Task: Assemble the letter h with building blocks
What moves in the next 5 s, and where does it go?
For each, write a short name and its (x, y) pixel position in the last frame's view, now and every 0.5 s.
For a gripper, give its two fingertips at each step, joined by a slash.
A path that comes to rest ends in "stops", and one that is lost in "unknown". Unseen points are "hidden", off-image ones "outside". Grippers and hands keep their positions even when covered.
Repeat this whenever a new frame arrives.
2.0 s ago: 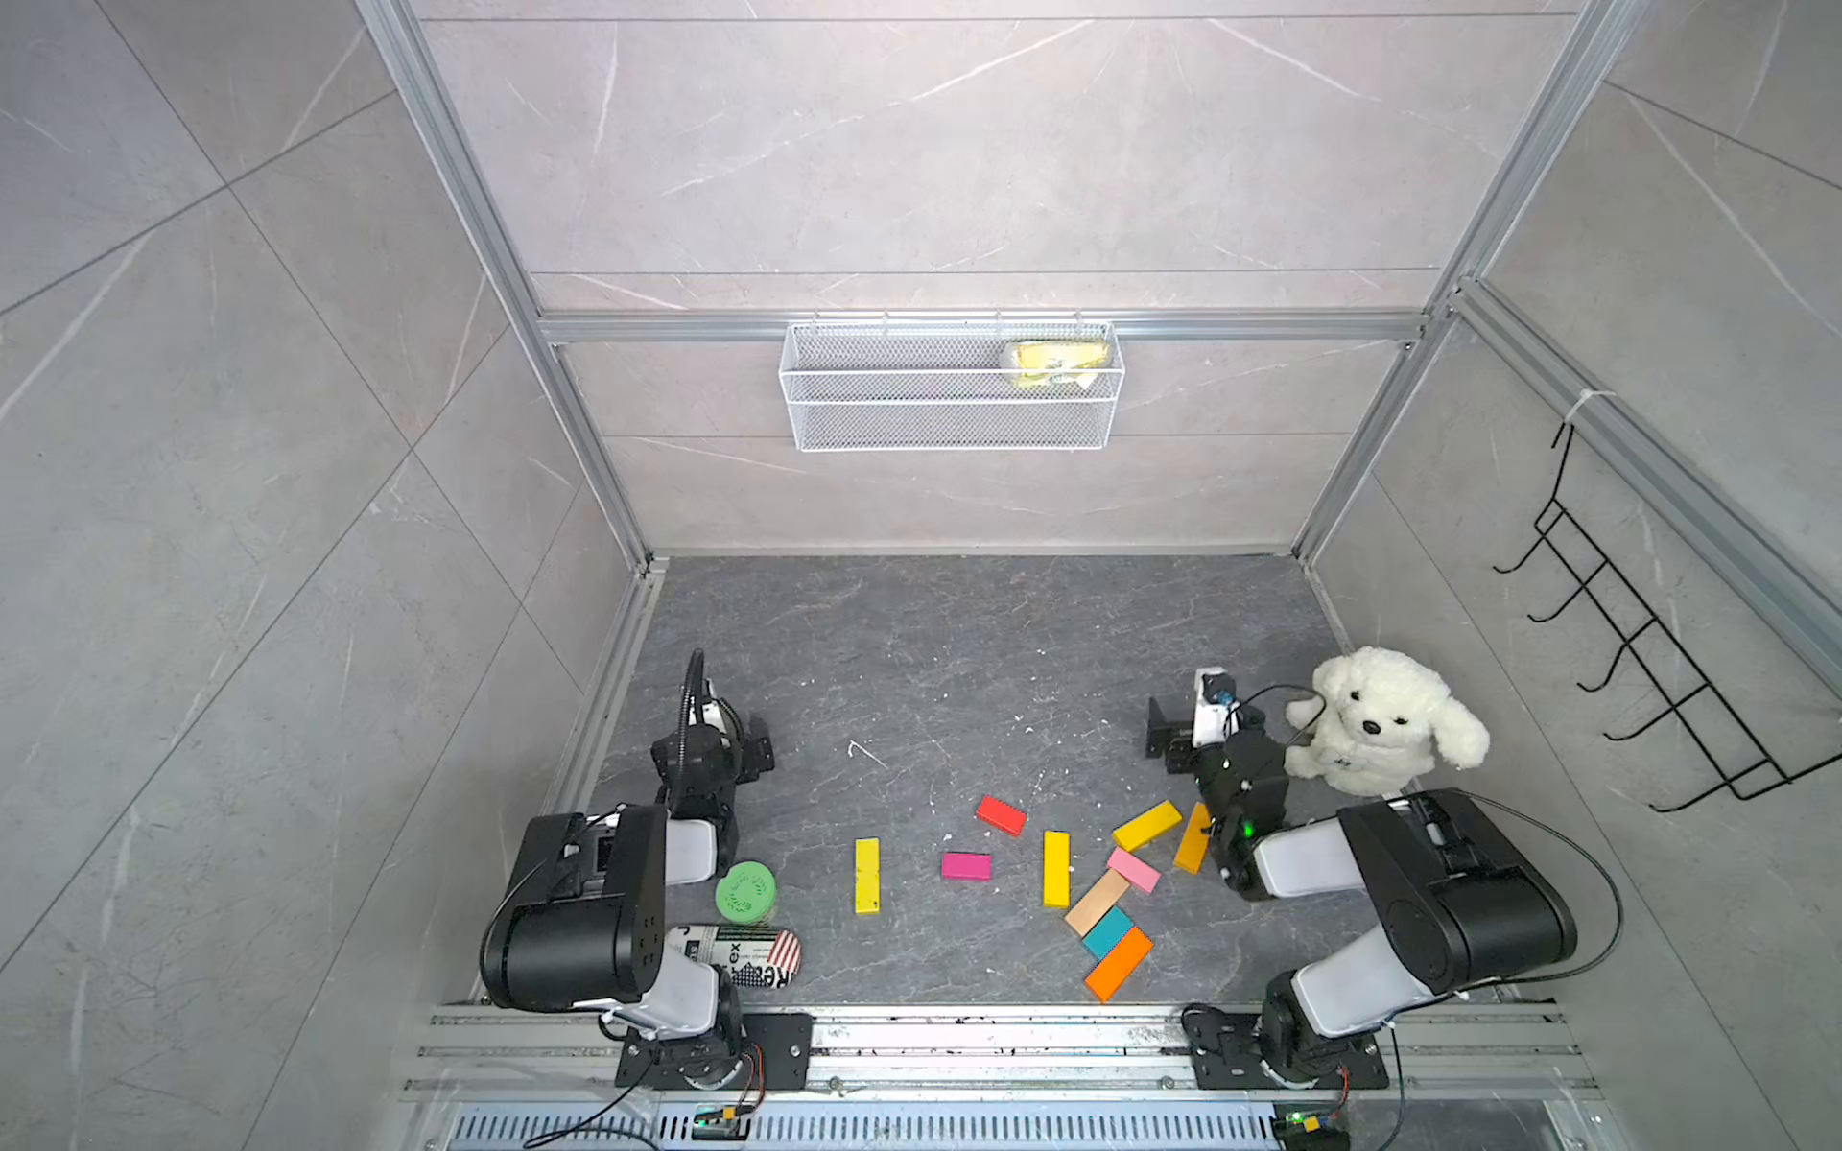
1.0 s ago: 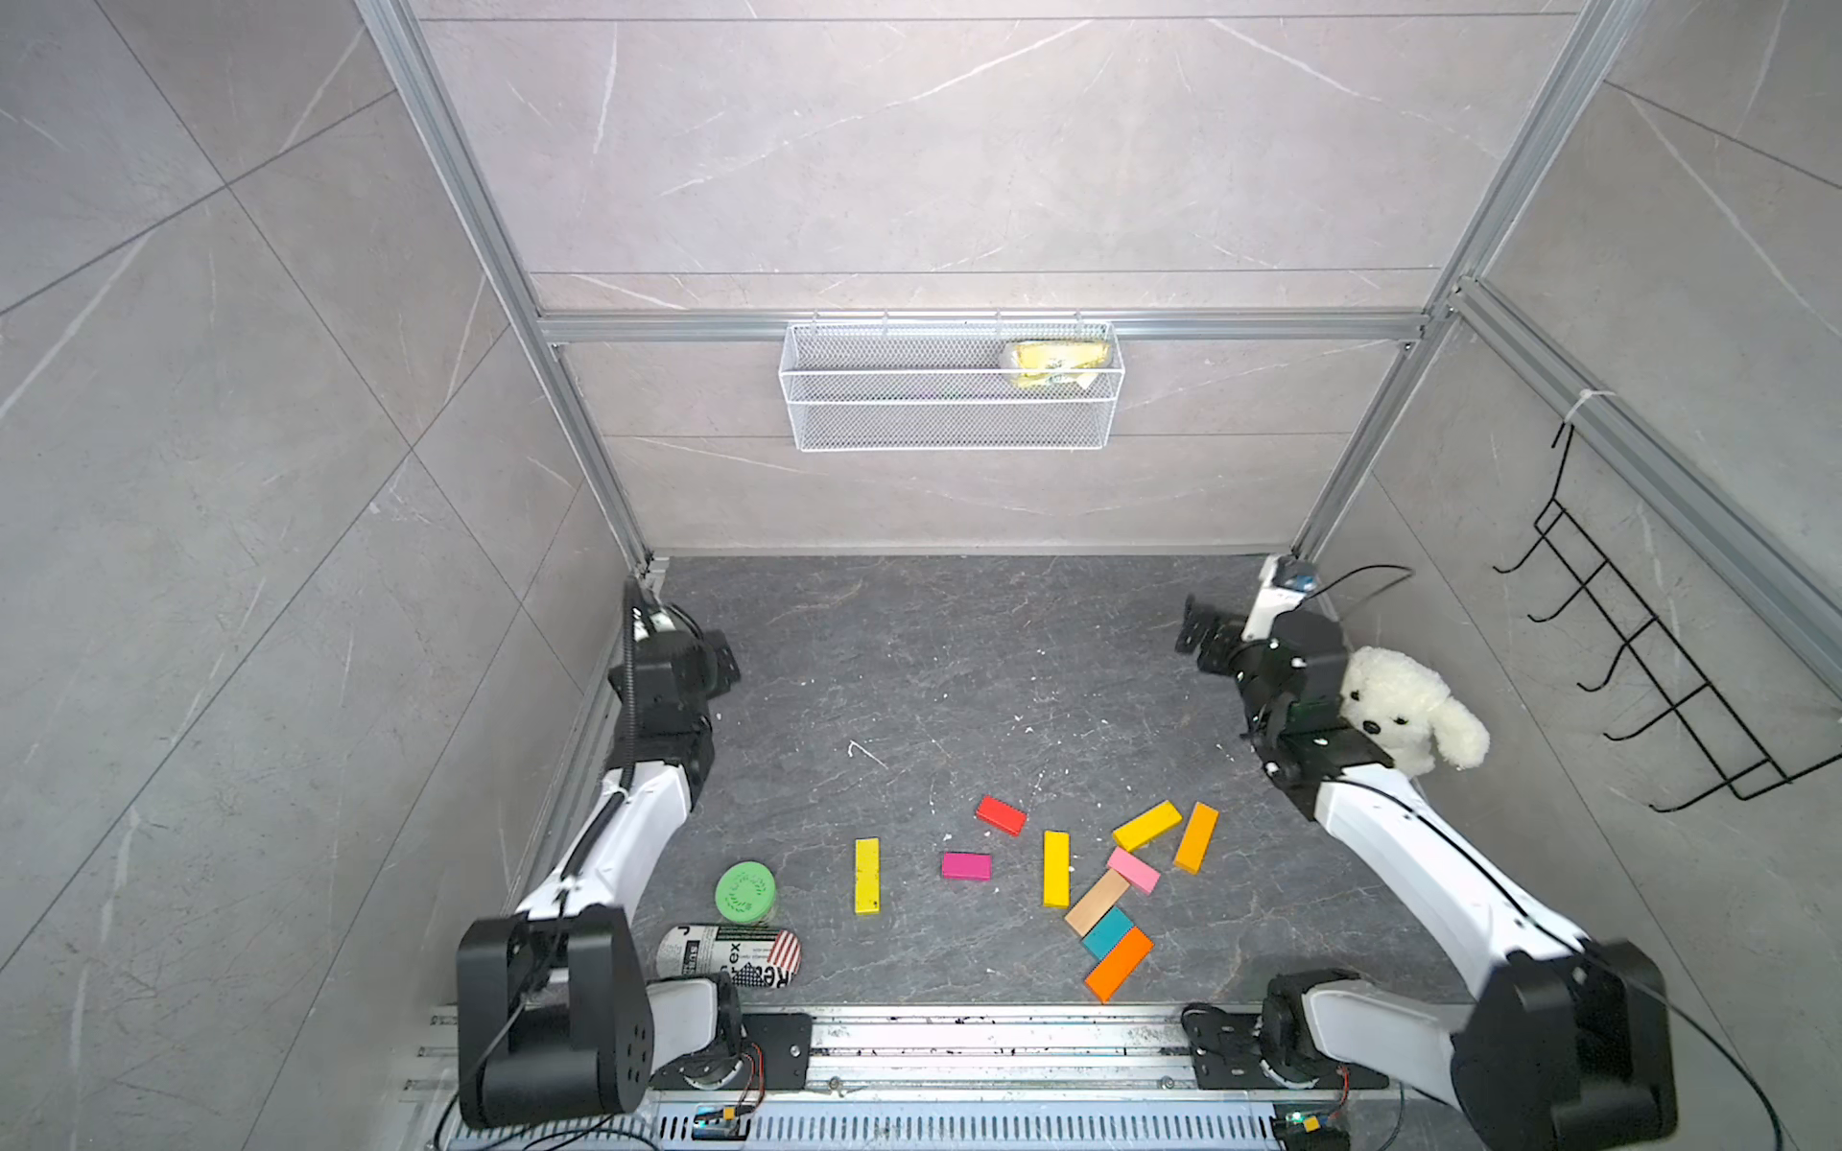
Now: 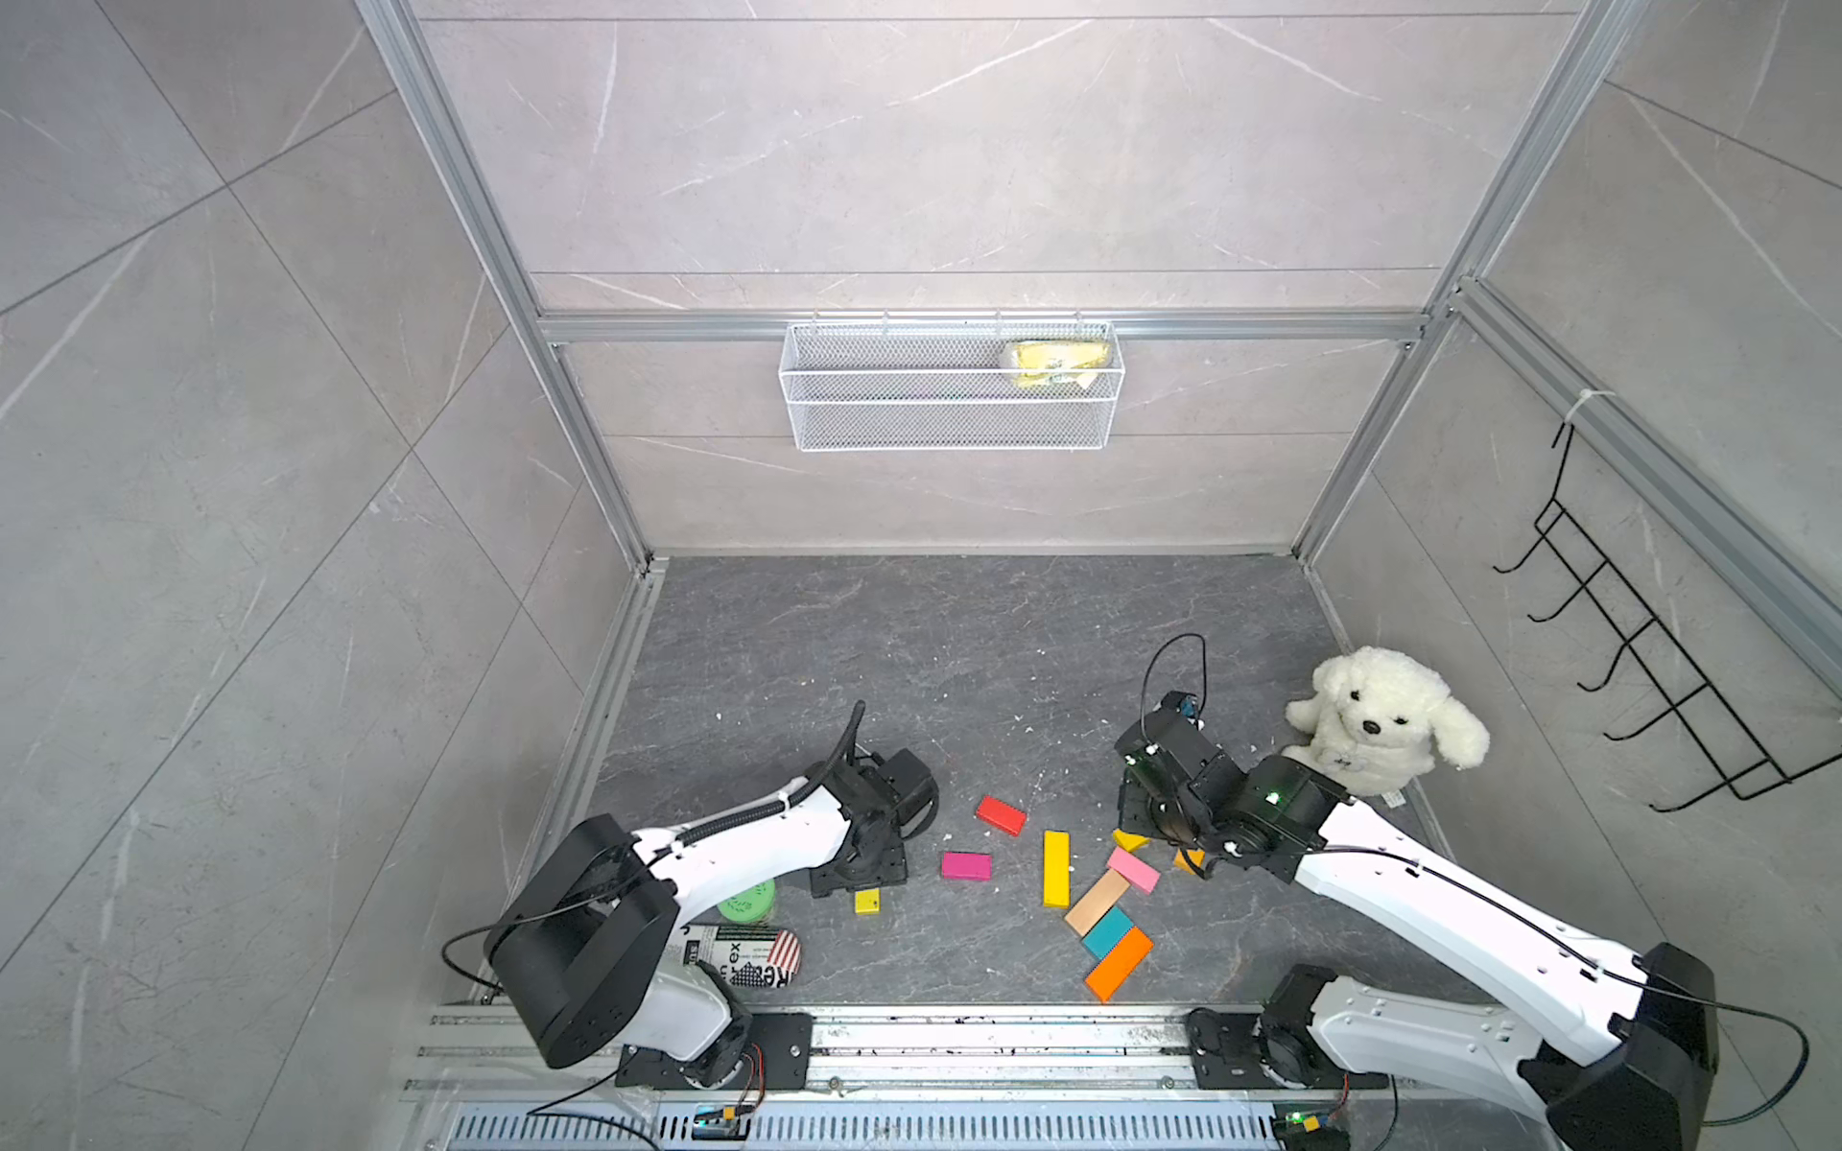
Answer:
yellow block: (866, 875) (888, 810) (900, 727) (904, 741) stops
robot's left gripper: (834, 880)/(884, 871) (871, 858)/(892, 856) (894, 726)/(912, 724) (897, 742)/(918, 741) (898, 743)/(919, 741) (903, 746)/(922, 745) (896, 752)/(926, 750) (856, 726)/(896, 722) (756, 784)/(809, 771) (768, 784)/(819, 771) (774, 783)/(823, 770)
robot's right gripper: (1123, 795)/(1154, 801) (1114, 798)/(1127, 799) (1115, 801)/(1126, 802) (1113, 806)/(1135, 809) (1080, 808)/(1139, 812) (1077, 811)/(1133, 813) (1075, 813)/(1132, 815) (1017, 813)/(1079, 822) (973, 804)/(1029, 820) (972, 811)/(1026, 826) (970, 810)/(1013, 817)

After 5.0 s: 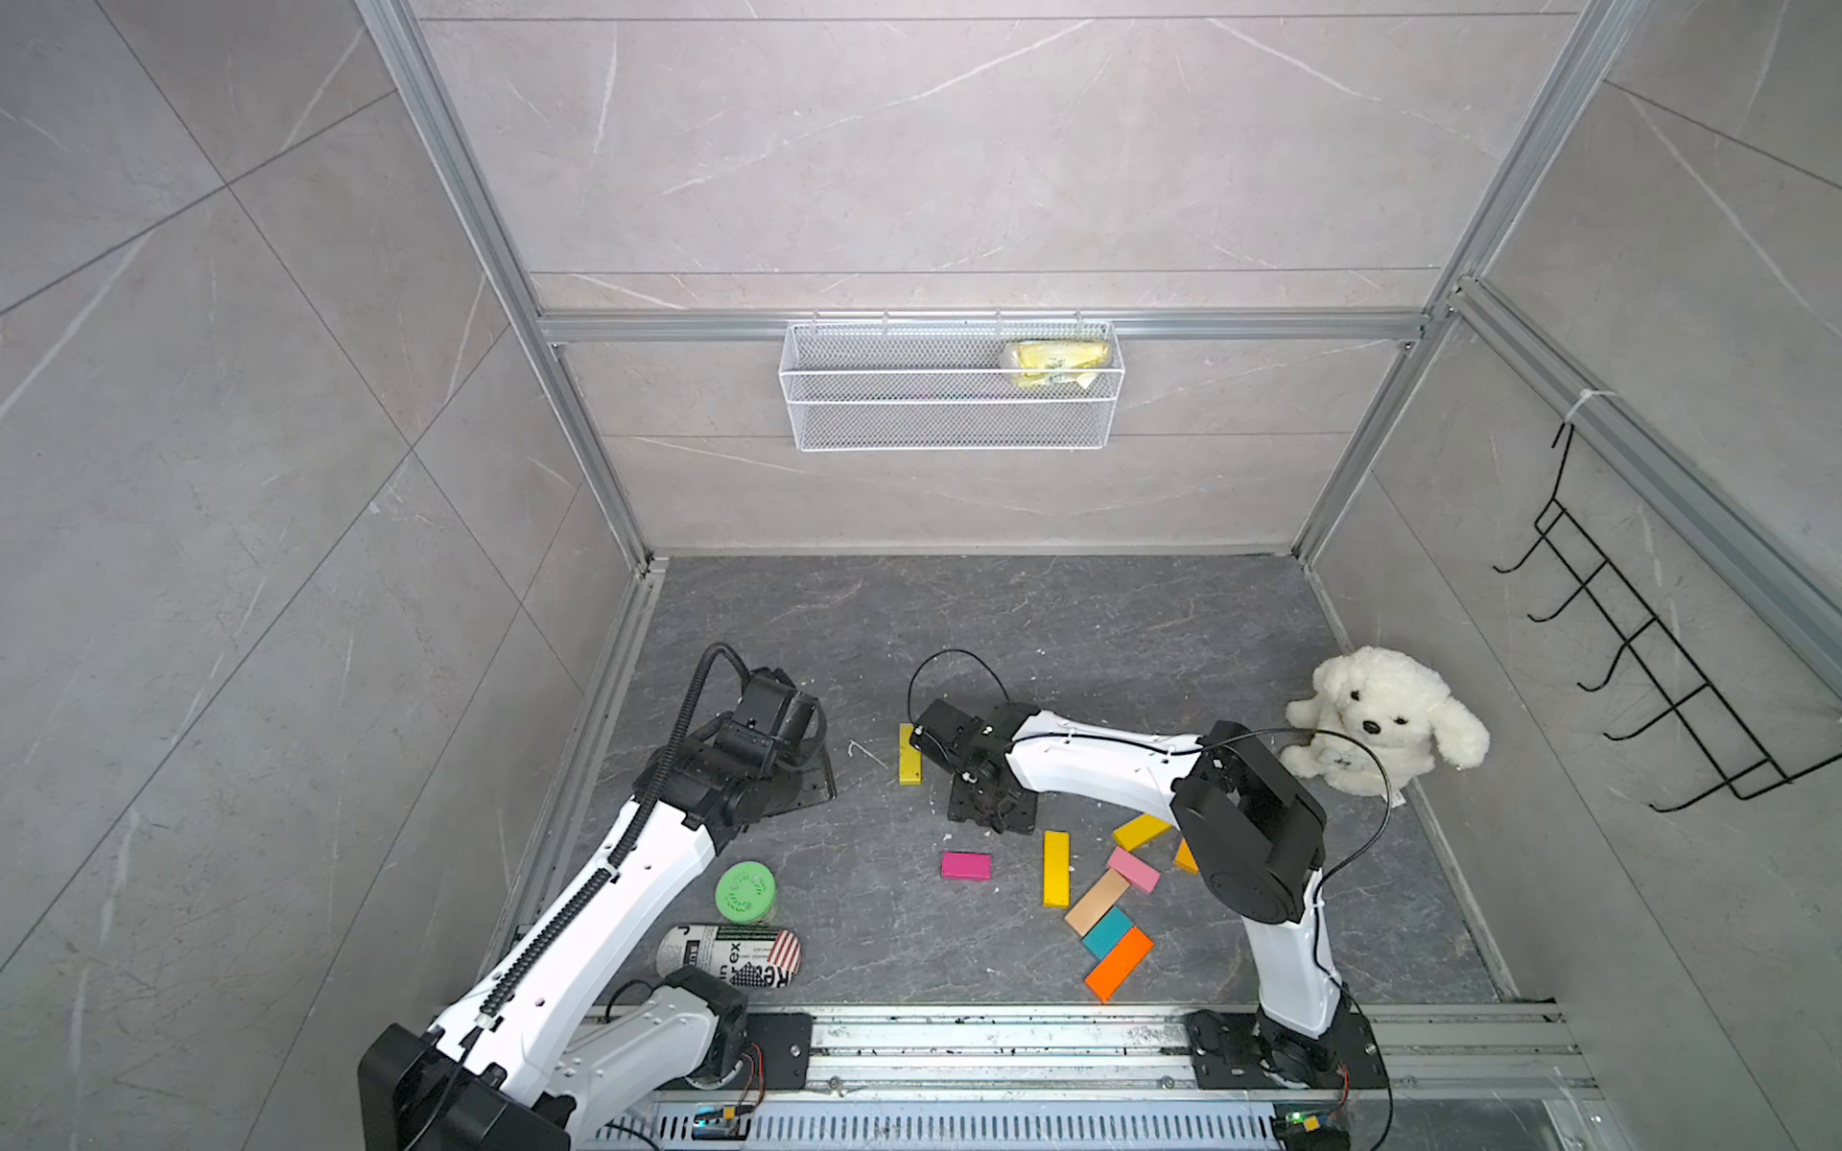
robot's left gripper: (775, 783)/(823, 771) (747, 809)/(790, 786) stops
robot's right gripper: (971, 811)/(1014, 818) (924, 829)/(968, 826) (898, 820)/(940, 814) (903, 808)/(945, 804) (897, 807)/(943, 802) (899, 805)/(942, 801) (901, 804)/(944, 800) (901, 804)/(959, 798) (917, 830)/(987, 818) (890, 795)/(955, 778) (906, 804)/(951, 791)

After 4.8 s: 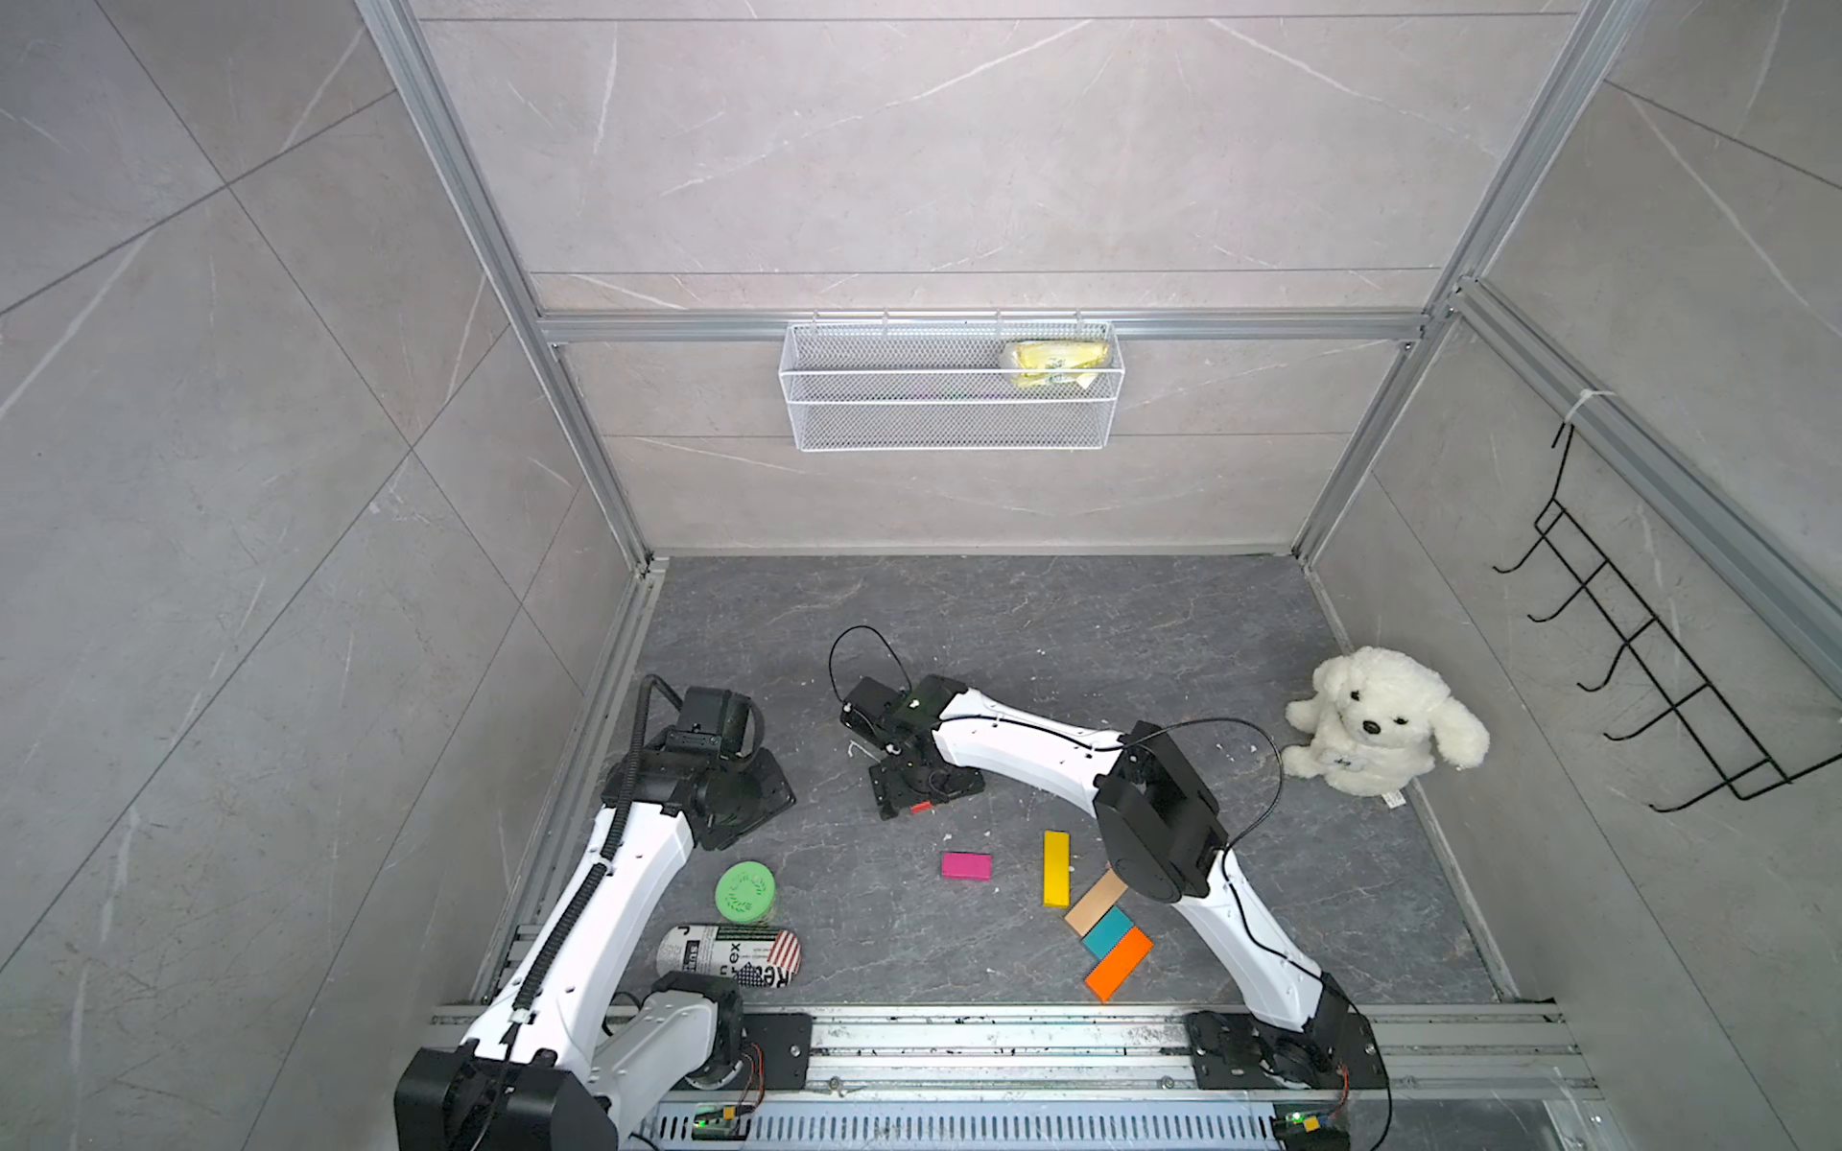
magenta block: (964, 863) (964, 863) (964, 863) (964, 863) (964, 863) (964, 863) hidden hidden hidden hidden (981, 794)
robot's right gripper: (897, 805)/(957, 787) (907, 804)/(947, 794) (907, 800)/(948, 796) (902, 800)/(943, 795) (892, 806)/(955, 798) (936, 840)/(1011, 832) (936, 866)/(1004, 870) (951, 860)/(995, 858) (953, 790)/(995, 788) stops

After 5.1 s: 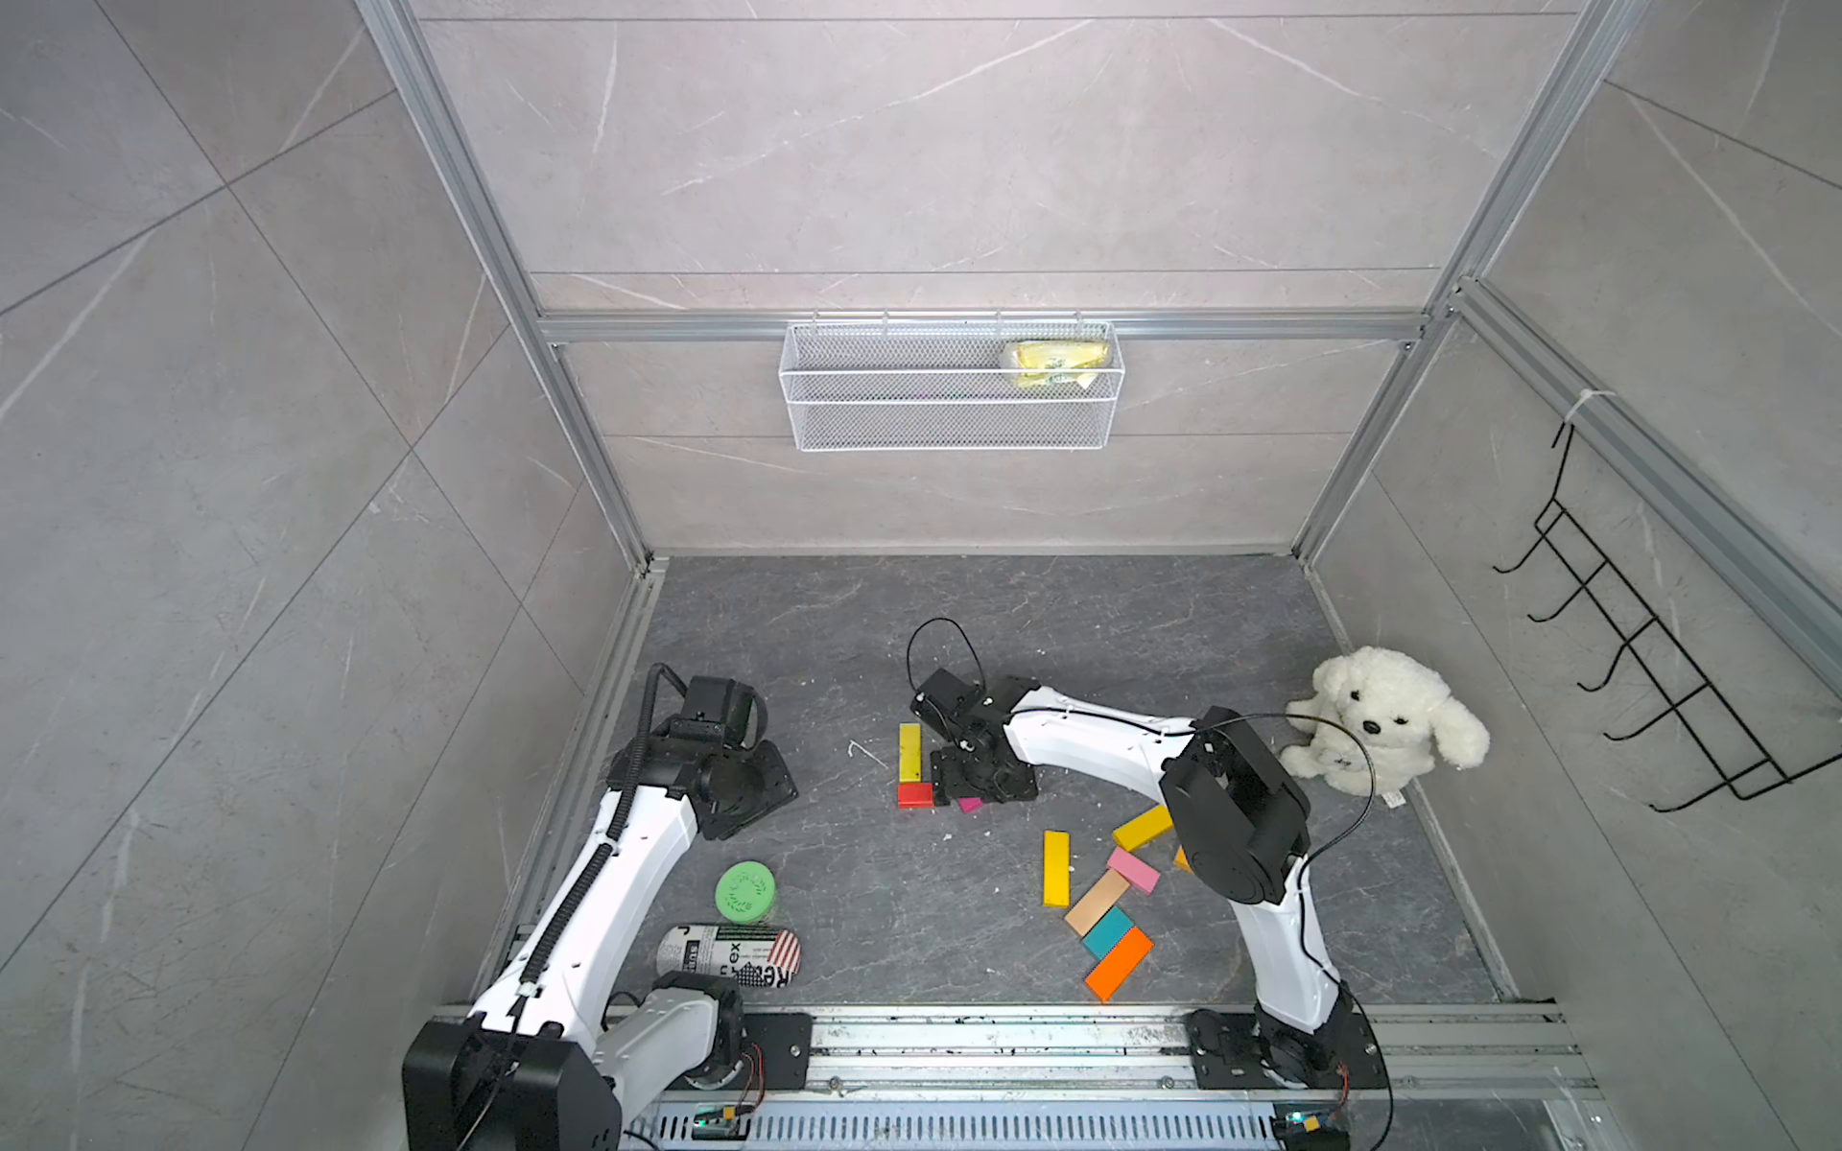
robot's right gripper: (948, 795)/(1007, 791) (962, 777)/(1020, 778) (986, 808)/(1044, 805) (971, 812)/(1030, 808) (966, 798)/(1025, 794) (958, 757)/(1007, 765) (966, 769)/(1008, 777) (963, 774)/(1003, 784) (957, 776)/(997, 786) stops

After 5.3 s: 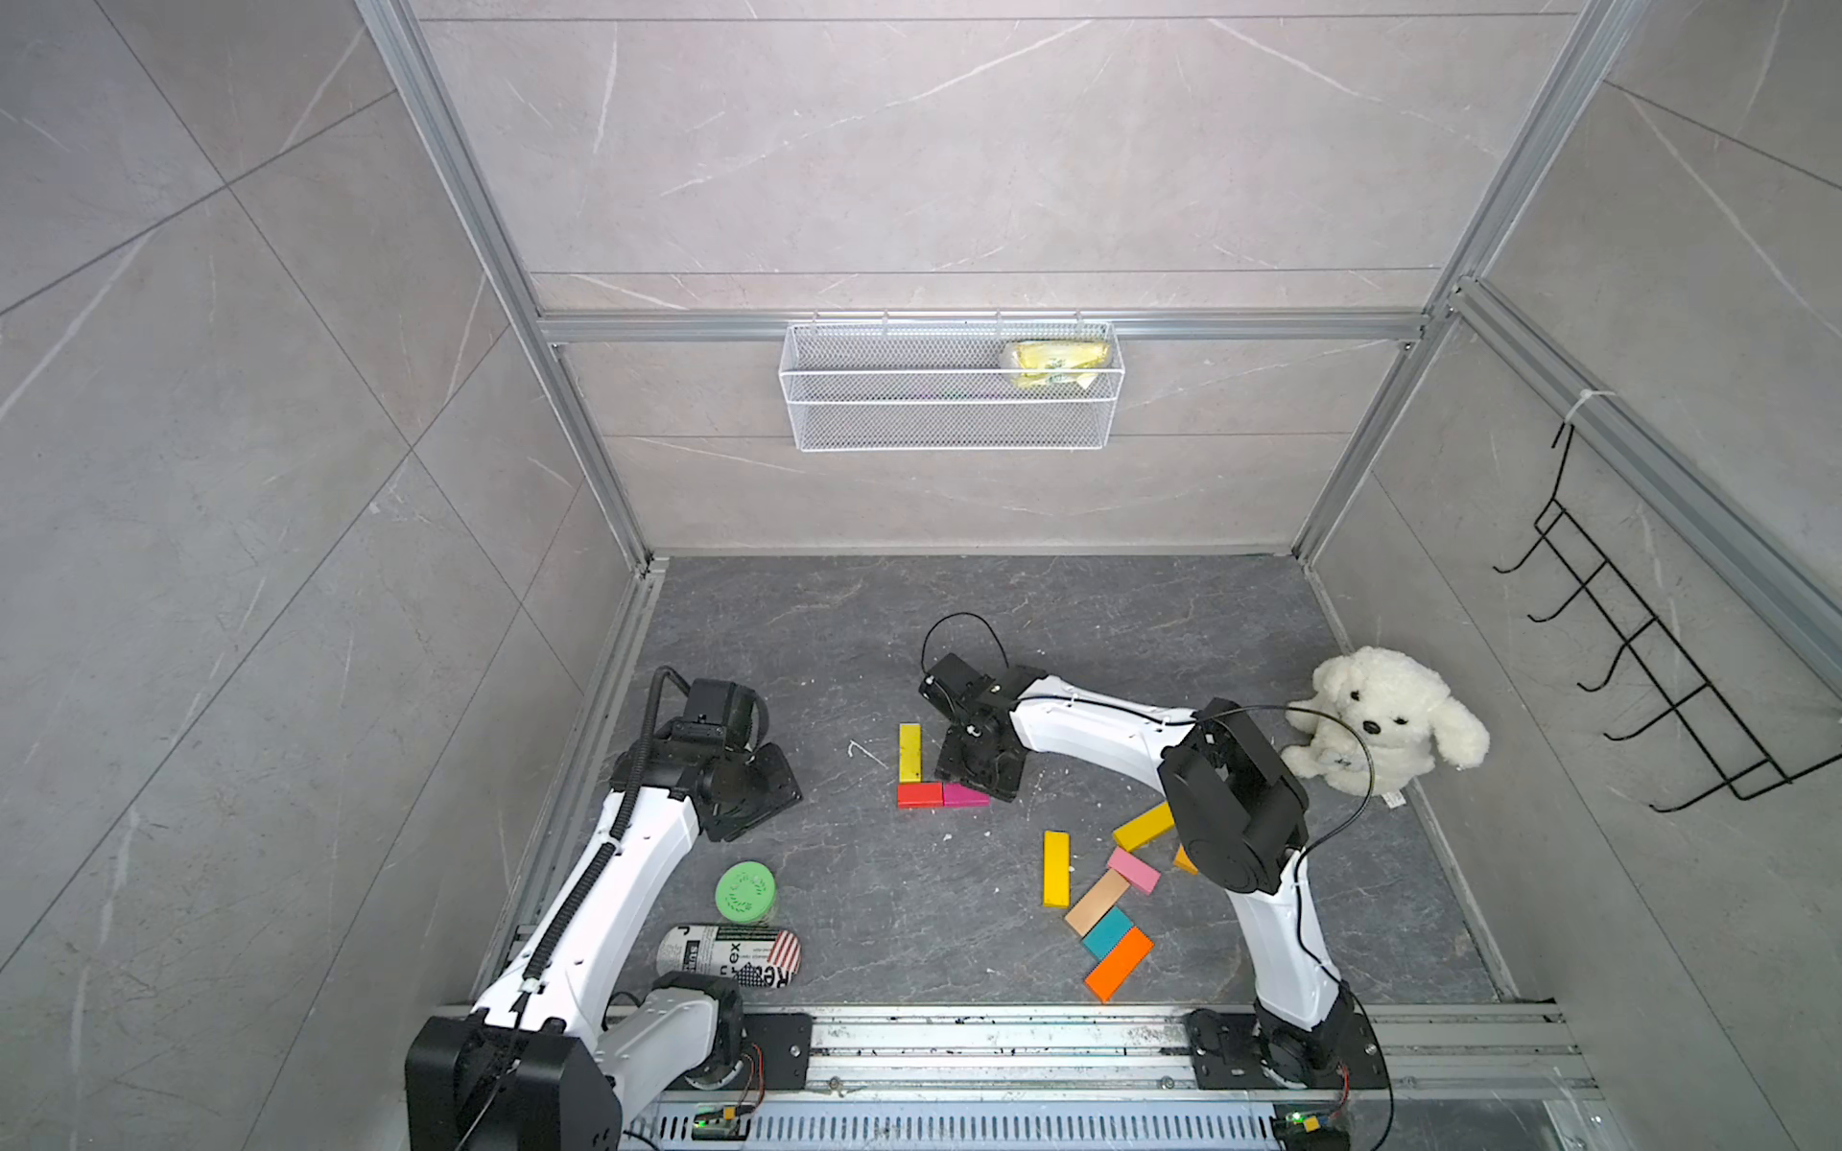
yellow block: (1056, 869) (1056, 869) (1056, 869) (1042, 875) (921, 889) (901, 881) (901, 881) (901, 881) (902, 878) (905, 867) (908, 856)
robot's left gripper: (761, 810)/(796, 789) (760, 809)/(796, 789) (761, 799)/(797, 779) (761, 800)/(796, 780) (755, 803)/(790, 782) (757, 815)/(792, 793) (793, 829)/(834, 814) (877, 884)/(922, 883) (883, 882)/(924, 878) (893, 872)/(916, 869) (900, 844)/(922, 842)
robot's right gripper: (950, 777)/(990, 790) (994, 768)/(1054, 780) (1031, 872)/(1085, 871) (1029, 893)/(1049, 892) (908, 908)/(929, 905) (874, 897)/(938, 886) (909, 852)/(979, 843) (1023, 824)/(1094, 829) (1034, 819)/(1102, 826) (1069, 805)/(1136, 816) (1069, 806)/(1135, 817)

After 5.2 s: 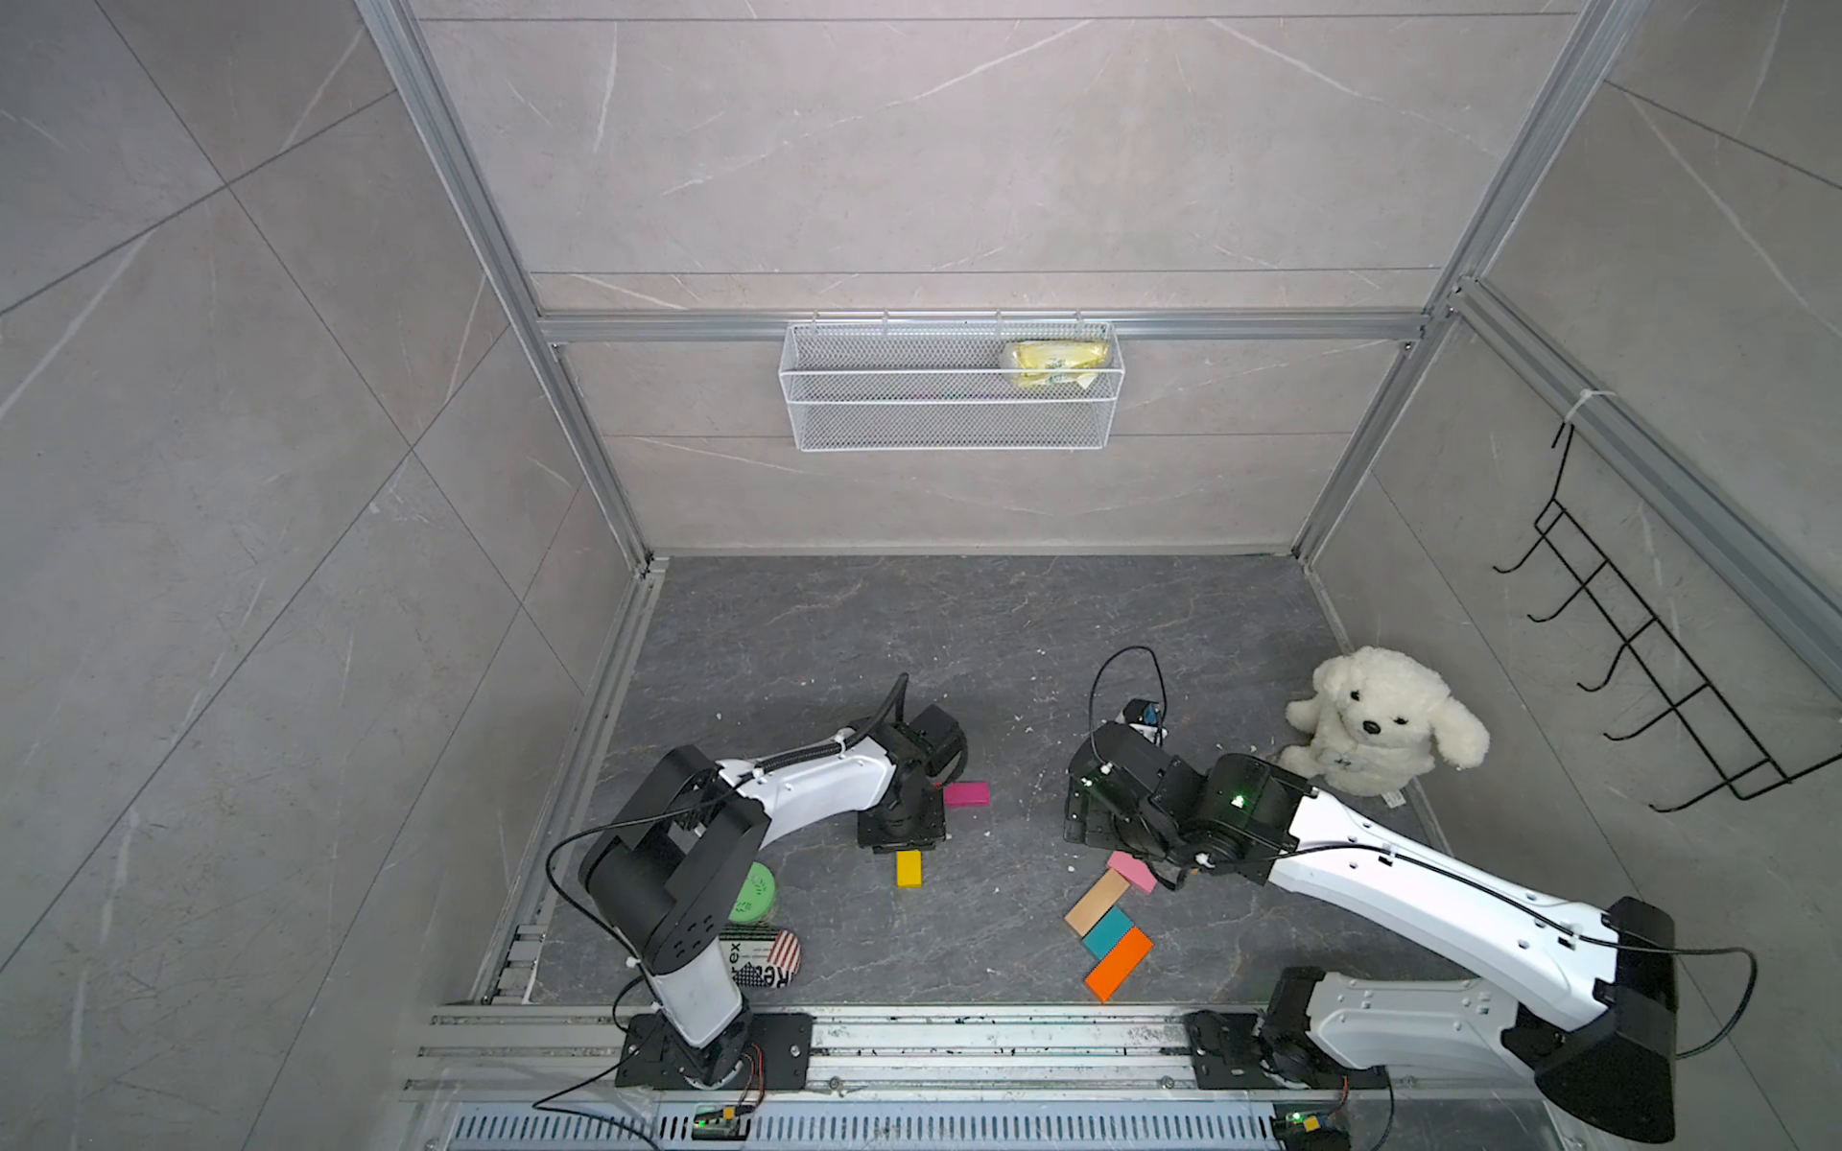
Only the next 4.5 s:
robot's left gripper: (900, 846)/(922, 845) (902, 844)/(924, 842) (901, 841)/(923, 840) (896, 838)/(925, 836) (898, 837)/(921, 835) (894, 837)/(928, 835) (898, 830)/(933, 828) (899, 906)/(938, 910) (909, 901)/(949, 905) (910, 892)/(950, 895)
robot's right gripper: (1068, 807)/(1135, 817) (1068, 807)/(1135, 817) (1069, 807)/(1135, 818) (1069, 808)/(1136, 819) (1069, 808)/(1135, 819) (1070, 810)/(1137, 820) (1084, 841)/(1152, 852) stops

